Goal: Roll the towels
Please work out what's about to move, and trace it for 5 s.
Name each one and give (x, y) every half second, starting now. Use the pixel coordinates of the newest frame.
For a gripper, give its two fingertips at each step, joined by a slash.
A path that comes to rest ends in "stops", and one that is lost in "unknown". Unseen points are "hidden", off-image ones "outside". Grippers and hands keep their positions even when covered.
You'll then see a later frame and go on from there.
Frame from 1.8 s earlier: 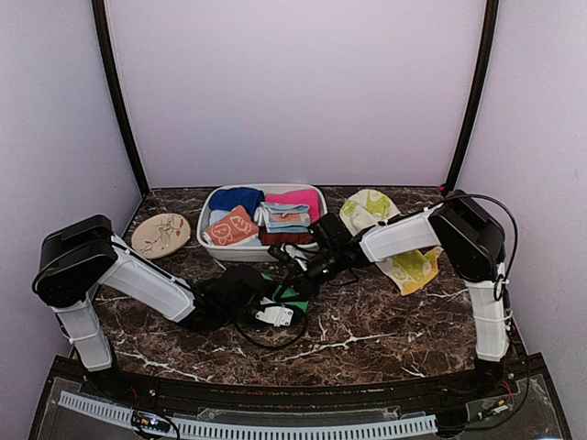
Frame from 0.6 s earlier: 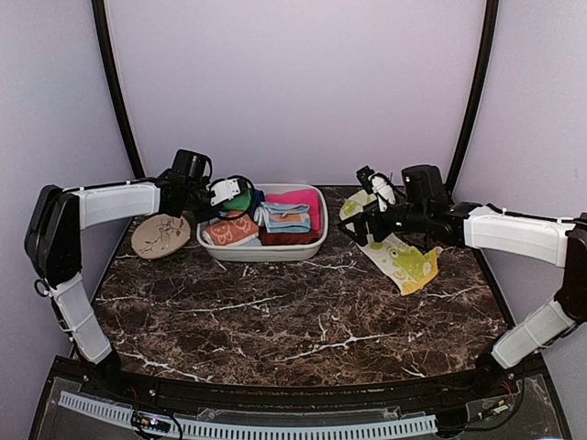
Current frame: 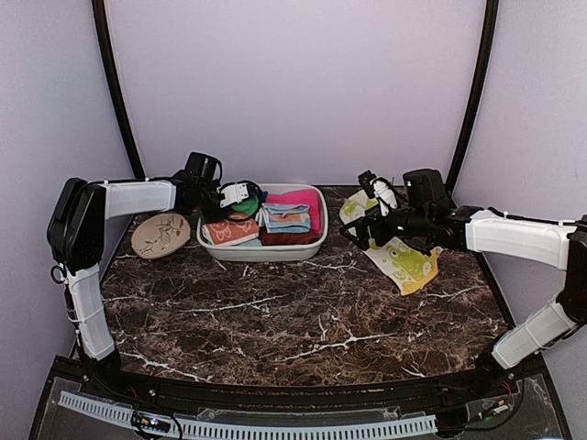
lime and white crocodile towel: (388, 241) (388, 241) (388, 241) (388, 241) (383, 243) (361, 263) (334, 287) (322, 294) (322, 291) (321, 290) (306, 292)
robot's left gripper: (230, 203)/(231, 209) (228, 196)/(232, 221) (226, 177)/(229, 199) (225, 183)/(233, 203) (197, 150)/(215, 179) (161, 193)/(183, 222) (163, 218)/(181, 250) (204, 265)/(209, 293) (253, 295)/(256, 319) (257, 298)/(260, 312) (236, 305)/(236, 306)
robot's right gripper: (341, 231)/(365, 214) (350, 227)/(377, 213) (368, 211)/(401, 201) (395, 223)/(426, 226) (381, 266)/(409, 266) (351, 290)/(370, 289) (267, 320)/(290, 316) (333, 244)/(357, 246) (369, 260)/(391, 258) (379, 264)/(399, 264) (387, 258)/(411, 258)

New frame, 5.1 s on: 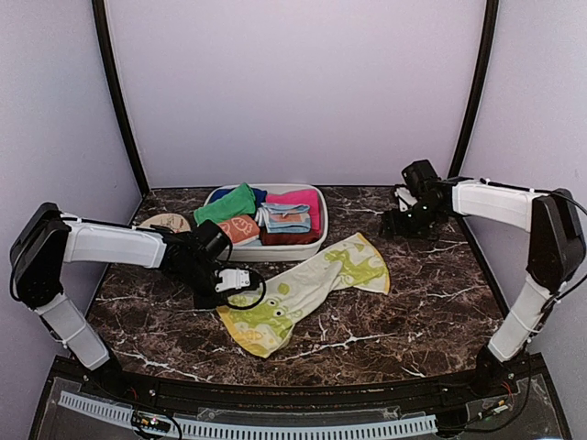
lime and white crocodile towel: (300, 292) (291, 290) (291, 290) (288, 286) (284, 279) (281, 282) (280, 302) (278, 304) (278, 302) (278, 314) (278, 319)
robot's left gripper: (225, 300)/(225, 302) (213, 286)/(213, 287) (214, 286)/(214, 287) (213, 285)/(213, 286) (193, 258)/(193, 259) (152, 256)/(152, 258) (149, 272)/(149, 274) (178, 267)/(178, 268) (186, 259)/(186, 260) (182, 287)/(182, 288) (180, 307)/(180, 309)
robot's right gripper: (380, 236)/(403, 236) (357, 241)/(374, 240) (350, 241)/(362, 238) (357, 242)/(357, 242) (371, 237)/(372, 237) (411, 229)/(411, 229) (408, 246)/(408, 246) (378, 259)/(378, 259) (377, 258)/(377, 258) (380, 295)/(380, 295) (381, 311)/(381, 311)

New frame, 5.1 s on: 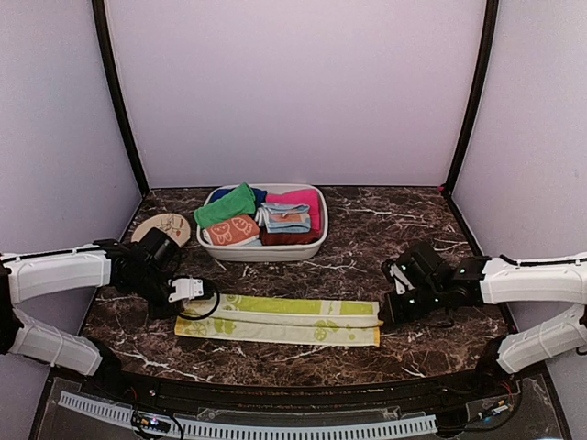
lime and white crocodile towel: (278, 320) (280, 322) (280, 322) (280, 322) (285, 320) (291, 319) (287, 323) (289, 321) (295, 316) (295, 313) (284, 315)
robot's left gripper: (181, 308)/(181, 309) (175, 320)/(175, 329) (175, 308)/(175, 327) (186, 311)/(186, 322) (191, 301)/(192, 316) (197, 293)/(199, 307) (194, 306)/(196, 320) (185, 295)/(188, 314) (176, 291)/(179, 308) (171, 294)/(174, 310) (170, 293)/(174, 308)
robot's right gripper: (381, 315)/(381, 315) (382, 332)/(395, 330) (376, 293)/(412, 293) (367, 307)/(381, 305) (376, 318)/(377, 318) (385, 317)/(404, 315) (375, 323)/(387, 323) (392, 313)/(392, 313) (406, 286)/(407, 286) (307, 284)/(308, 284) (273, 294)/(273, 294)

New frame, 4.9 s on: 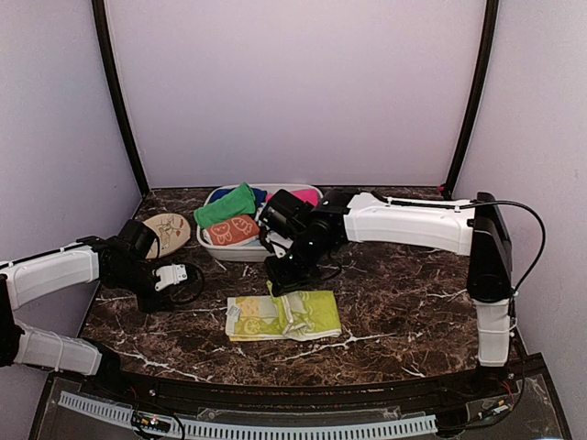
lime and white crocodile towel: (284, 315) (282, 314) (276, 314) (275, 313) (276, 314) (277, 314) (278, 319) (286, 321) (286, 324) (286, 332) (287, 330)
robot's left gripper: (170, 292)/(173, 308) (171, 293)/(174, 308) (171, 293)/(174, 308) (171, 293)/(175, 308) (191, 271)/(194, 285) (240, 304)/(239, 314) (236, 303)/(236, 315) (230, 278)/(230, 302) (232, 303)/(232, 321) (243, 294)/(244, 311) (234, 257)/(237, 282)
robot's right gripper: (275, 294)/(275, 294) (262, 294)/(263, 294) (246, 295)/(247, 295) (226, 294)/(236, 295) (303, 290)/(304, 290) (317, 302)/(317, 302) (326, 317)/(326, 317) (335, 303)/(335, 303) (340, 323)/(340, 323) (333, 357)/(333, 357) (310, 297)/(310, 297)

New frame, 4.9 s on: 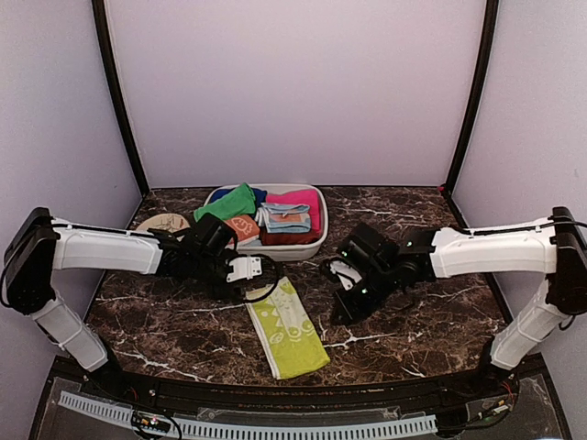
lime and white crocodile towel: (287, 329) (287, 332) (296, 323) (302, 316) (304, 314) (305, 314) (312, 309) (317, 304) (317, 306) (316, 307) (313, 313)
robot's left gripper: (240, 269)/(243, 292) (213, 252)/(219, 276) (220, 275)/(221, 296) (252, 297)/(247, 321) (278, 344)/(270, 358) (280, 341)/(273, 355) (289, 332)/(283, 345) (288, 332)/(280, 350) (296, 330)/(289, 349) (290, 333)/(285, 350) (280, 332)/(274, 349)
robot's right gripper: (332, 322)/(332, 322) (274, 300)/(274, 300) (289, 295)/(289, 295) (310, 289)/(310, 289) (310, 288)/(310, 288) (310, 289)/(310, 289) (316, 281)/(316, 281) (321, 276)/(322, 276) (322, 281)/(323, 281) (320, 284)/(321, 284) (317, 289)/(317, 290)

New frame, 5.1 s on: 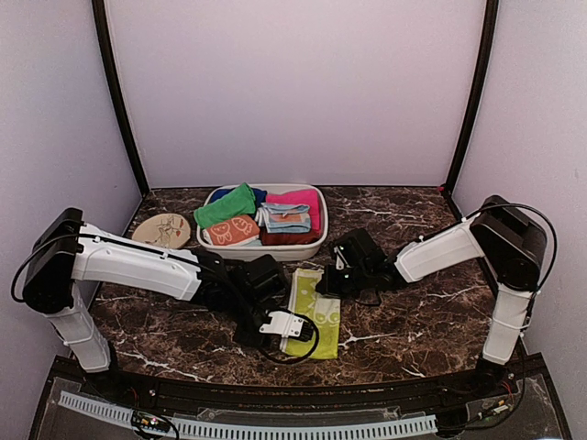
lime and white crocodile towel: (312, 314) (312, 314) (316, 317) (313, 317) (309, 317) (308, 316) (308, 316) (309, 316) (310, 315) (309, 314) (298, 318)
robot's left gripper: (278, 330)/(272, 348) (292, 343)/(285, 361) (289, 343)/(287, 351) (279, 343)/(279, 345) (277, 347)/(276, 348) (274, 347)/(274, 348) (268, 327)/(265, 343) (278, 311)/(272, 331) (288, 335)/(280, 352) (289, 333)/(288, 337) (276, 340)/(275, 341)
robot's right gripper: (317, 290)/(317, 290) (317, 290)/(317, 290) (319, 292)/(319, 292) (323, 317)/(340, 307) (310, 383)/(317, 355) (302, 368)/(306, 353) (307, 355)/(307, 354) (316, 347)/(317, 347) (316, 347)/(316, 347) (316, 341)/(320, 342) (352, 271)/(382, 264)

